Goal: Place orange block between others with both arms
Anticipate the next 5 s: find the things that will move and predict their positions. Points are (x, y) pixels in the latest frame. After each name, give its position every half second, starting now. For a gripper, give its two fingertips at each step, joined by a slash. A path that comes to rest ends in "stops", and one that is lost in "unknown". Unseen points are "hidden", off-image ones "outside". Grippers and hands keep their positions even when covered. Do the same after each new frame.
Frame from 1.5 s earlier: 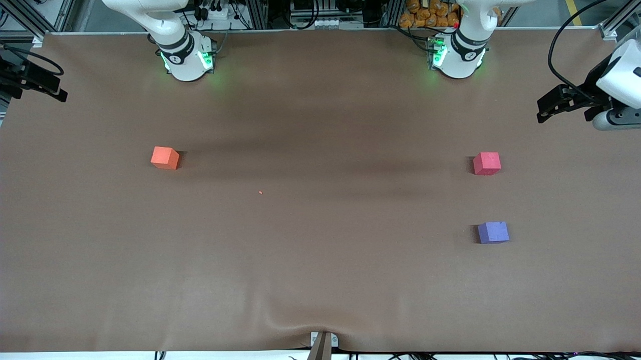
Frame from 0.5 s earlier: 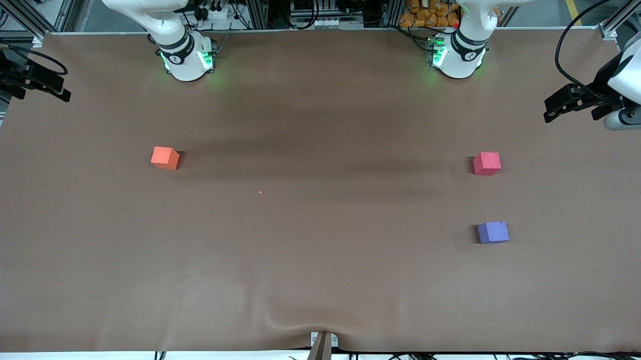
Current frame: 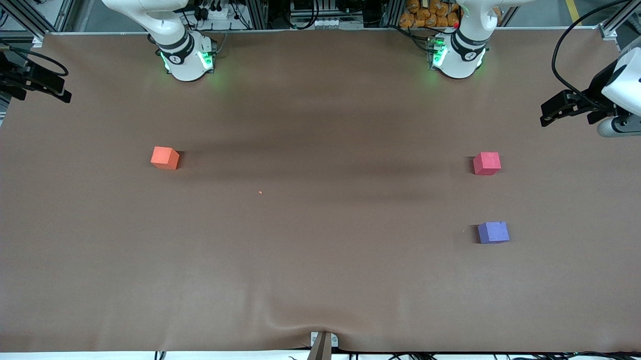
robot's left gripper: (544, 123)/(587, 121) (543, 123)/(587, 121) (543, 124)/(586, 121) (540, 126)/(582, 123) (536, 135)/(577, 132) (533, 137)/(575, 134) (533, 138)/(574, 136) (531, 142)/(571, 140) stops
robot's right gripper: (27, 96)/(69, 99) (36, 106)/(76, 108) (35, 107)/(76, 109) (49, 110)/(89, 111) (91, 121)/(131, 117) (96, 140)/(134, 138) (107, 153)/(144, 151) (113, 159)/(147, 158) (117, 165)/(148, 164) (129, 164)/(157, 165) (137, 163)/(163, 164)

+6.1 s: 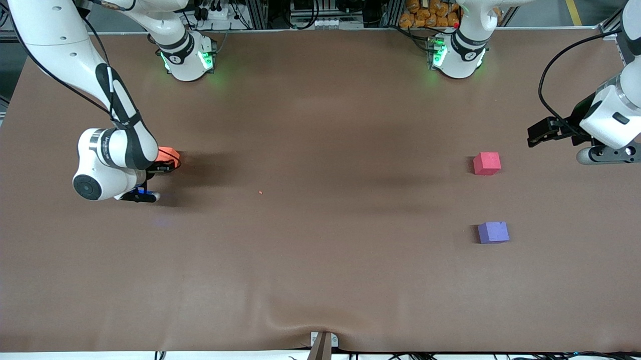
orange block: (166, 158) (174, 167) (216, 183) (291, 192) (322, 178) (322, 182) (322, 182) (322, 182) (322, 182) (322, 182) hidden
robot's left gripper: (531, 144)/(571, 142) (531, 144)/(571, 142) (531, 144)/(571, 142) (531, 144)/(571, 142) (531, 145)/(571, 143) (513, 156)/(552, 156) (470, 173)/(507, 174) (437, 177)/(472, 180) (386, 177)/(418, 180) (336, 188)/(366, 187) (312, 183)/(340, 184)
robot's right gripper: (156, 160)/(171, 161) (157, 170)/(172, 170) (212, 185)/(227, 183) (283, 197)/(298, 196) (315, 179)/(330, 179) (308, 182)/(333, 181) (303, 192)/(330, 192) (216, 214)/(247, 211) (90, 202)/(124, 201) (74, 187)/(109, 186) (47, 162)/(86, 161)

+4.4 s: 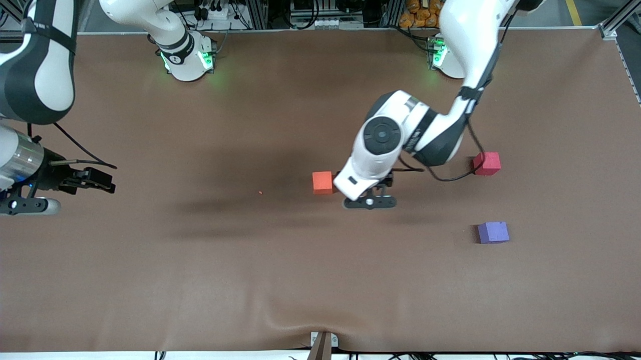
orange block: (322, 182) hidden (322, 182) (322, 182) hidden hidden hidden (477, 199) (479, 199) (488, 198) (492, 198)
robot's left gripper: (345, 187)/(376, 186) (314, 185)/(343, 186) (310, 180)/(336, 180) (311, 180)/(335, 180) (318, 185)/(334, 184) (370, 194)/(388, 192) (430, 196)/(449, 195) (469, 197)/(488, 196) (469, 197)/(487, 196) (485, 197)/(502, 197) (486, 195)/(503, 195)
robot's right gripper: (76, 190)/(112, 189) (57, 171)/(95, 170) (28, 129)/(69, 128) (32, 122)/(72, 123) (33, 114)/(73, 116) (26, 110)/(66, 112) (18, 120)/(59, 122) (23, 130)/(63, 132) (28, 138)/(68, 140) stops

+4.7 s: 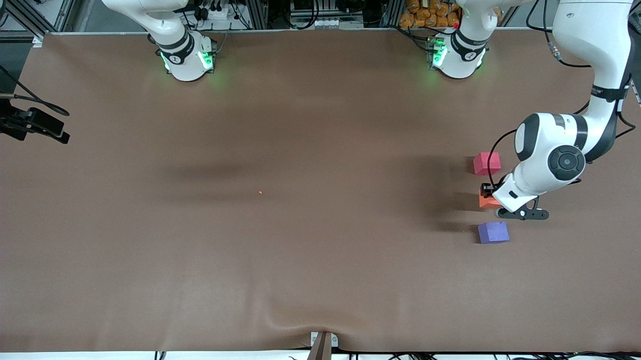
robot's left gripper: (486, 195)/(502, 196) (488, 197)/(504, 197) (485, 199)/(501, 199) (483, 200)/(499, 200) (481, 202)/(508, 202) (505, 201)/(537, 201) (517, 199)/(552, 198) (530, 188)/(567, 186) (541, 172)/(582, 170) (542, 152)/(583, 151) (534, 145)/(576, 144)

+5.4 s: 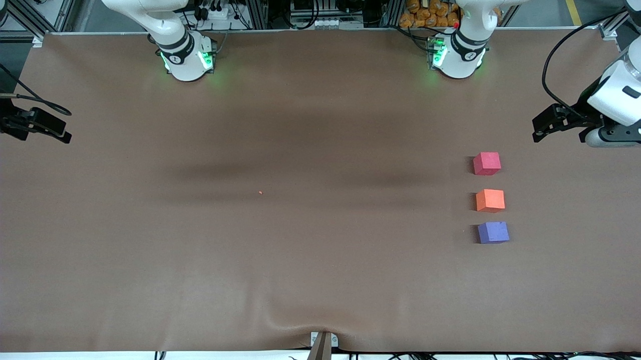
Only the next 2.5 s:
robot's left gripper: (536, 140)/(579, 139) (536, 139)/(579, 138) (538, 134)/(580, 133) (540, 130)/(583, 129) (542, 126)/(586, 125) (543, 125)/(587, 124)

